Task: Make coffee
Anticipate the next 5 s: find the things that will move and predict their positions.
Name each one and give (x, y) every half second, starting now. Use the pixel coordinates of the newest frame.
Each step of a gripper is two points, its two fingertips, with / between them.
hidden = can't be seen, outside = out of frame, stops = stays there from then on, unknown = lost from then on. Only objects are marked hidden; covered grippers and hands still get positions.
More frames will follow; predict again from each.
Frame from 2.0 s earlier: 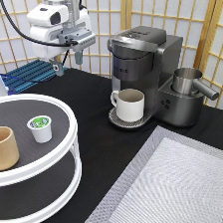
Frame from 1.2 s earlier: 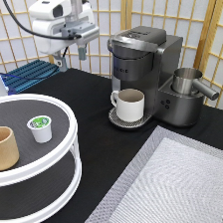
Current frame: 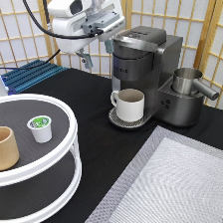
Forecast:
gray coffee maker lid with silver handle: (135, 42) (135, 38) (136, 33) (137, 30) (137, 26) stops

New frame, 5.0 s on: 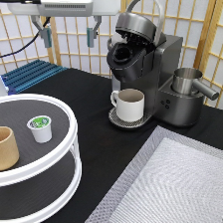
white coffee pod with green top: (41, 129) (41, 129) (41, 129) (41, 129) (41, 129) (41, 129) (41, 129) (42, 130) (47, 117) (57, 92) (76, 60)
gripper: outside outside outside outside/(16, 2) (22, 0)/(19, 18) (23, 13)/(20, 30) (26, 17)/(23, 33) (26, 17)/(23, 33) (25, 18)/(23, 27) outside/(35, 1) outside

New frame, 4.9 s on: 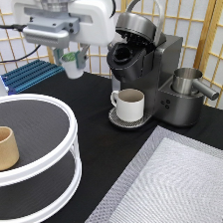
white coffee pod with green top: (72, 65) (89, 40) (104, 23) (110, 24) (114, 28) (115, 36) (117, 43) (118, 46) (119, 49) (121, 51) (121, 52)
gripper: outside outside outside outside outside outside outside outside outside outside/(137, 2) outside/(138, 4)

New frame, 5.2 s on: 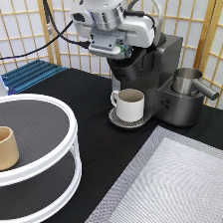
gray coffee maker lid with silver handle: (137, 26) (137, 26) (137, 26) (137, 26) (137, 26) (137, 26) (137, 26) (137, 26) (136, 31) (135, 38) (135, 38)
gripper: outside/(138, 4) outside/(141, 6) outside/(143, 8) outside/(119, 5) outside outside outside outside outside outside outside/(135, 1)

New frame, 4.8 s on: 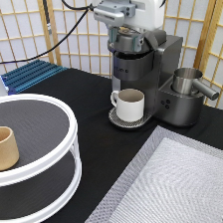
gray coffee maker lid with silver handle: (135, 38) (135, 38) (135, 38) (135, 38) (135, 41) (135, 43) stops
gripper: outside outside outside outside outside outside outside outside/(134, 6) outside outside outside

